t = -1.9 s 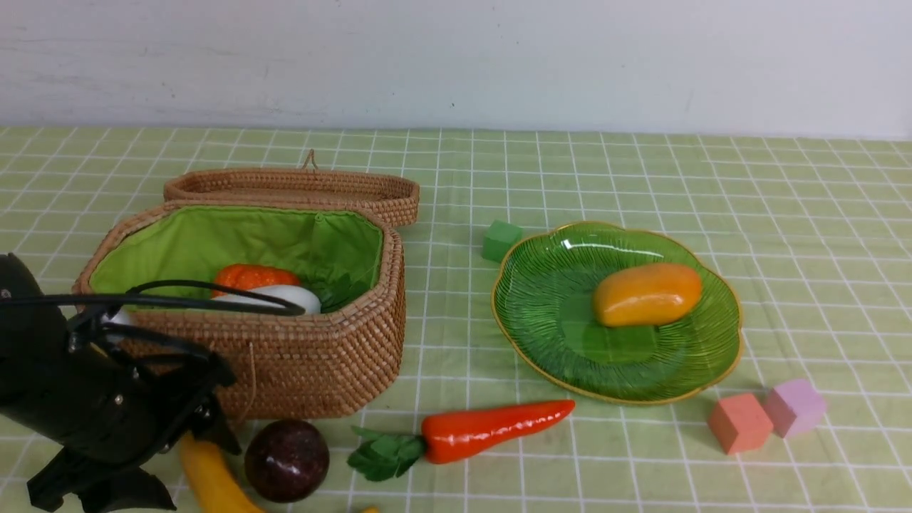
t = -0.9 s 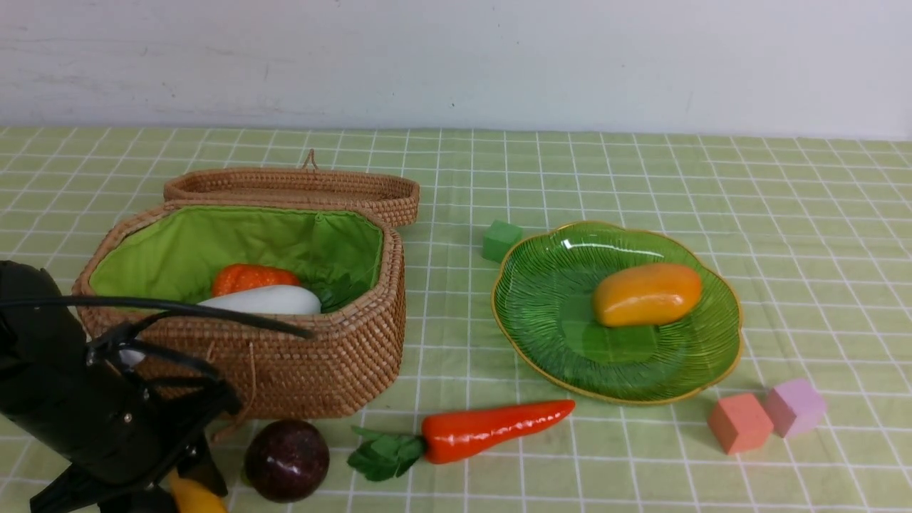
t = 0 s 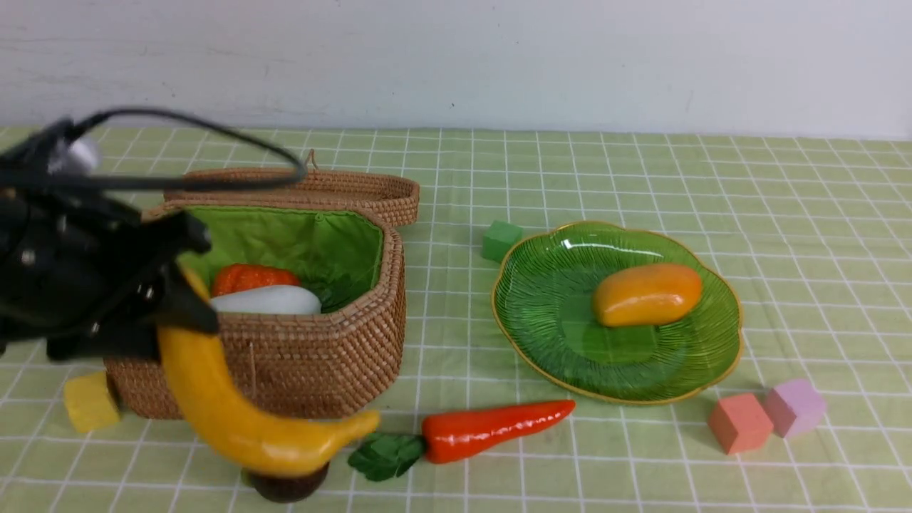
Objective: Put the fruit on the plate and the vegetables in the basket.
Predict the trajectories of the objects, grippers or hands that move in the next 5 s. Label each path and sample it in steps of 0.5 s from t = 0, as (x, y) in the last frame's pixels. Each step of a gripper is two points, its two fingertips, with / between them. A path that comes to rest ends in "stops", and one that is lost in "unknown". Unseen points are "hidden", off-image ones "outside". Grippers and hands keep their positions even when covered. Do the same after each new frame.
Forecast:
yellow banana: (231, 413) (526, 291) (560, 333) (586, 338) stops
carrot with green leaves: (467, 433) (467, 433) (467, 433) (467, 433) (467, 433) (468, 435) (469, 443) (510, 405) (212, 170) (247, 240) (295, 255)
robot's left gripper: (167, 356)/(209, 335) (475, 197)/(511, 191) (527, 261)/(558, 258) (526, 262)/(583, 255) (505, 218)/(572, 238) (482, 391)/(507, 443) (485, 430)/(507, 474) (523, 400)/(543, 428) (236, 153)/(259, 186) (234, 187)/(275, 232) (207, 227)/(281, 250)

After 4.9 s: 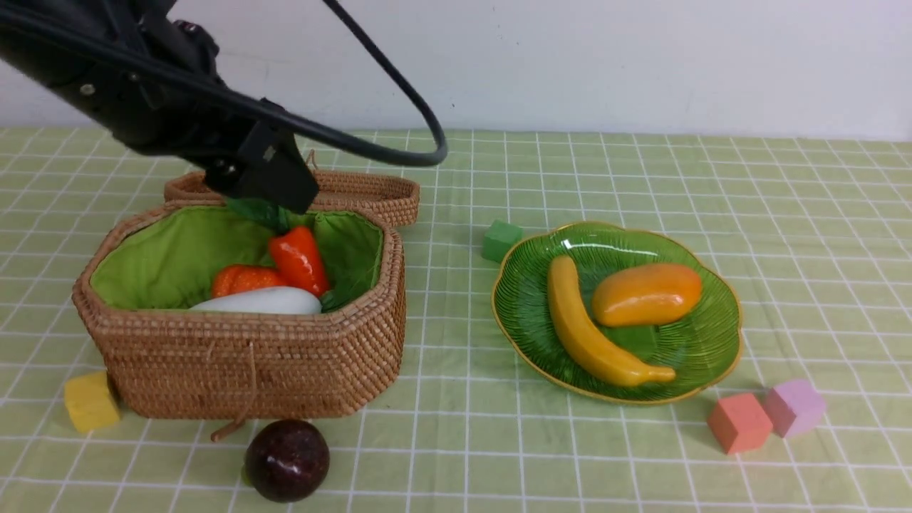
carrot with green leaves: (295, 255) (294, 254) (294, 254) (304, 258) (330, 270) stops
dark purple round fruit: (286, 460) (286, 460) (294, 454) (316, 469) (453, 407) hidden hidden hidden (573, 349) stops
wicker basket with green lining: (242, 305) (242, 305) (242, 305) (253, 313) (292, 338) (302, 343) stops
robot's left gripper: (231, 173)/(300, 202) (189, 417)/(268, 427) (262, 457)/(332, 466) (269, 460)/(330, 469) (464, 417)/(523, 451) (520, 303)/(580, 323) (541, 297)/(598, 312) (536, 299)/(602, 316) (517, 224)/(546, 237) (178, 313)/(178, 313) outside

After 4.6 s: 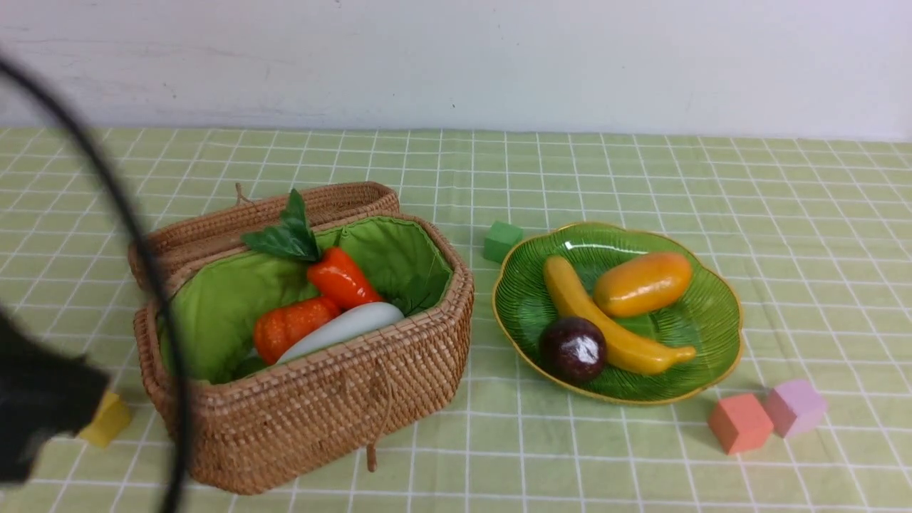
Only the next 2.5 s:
robot's left gripper: (93, 380)/(93, 380) outside outside outside outside outside

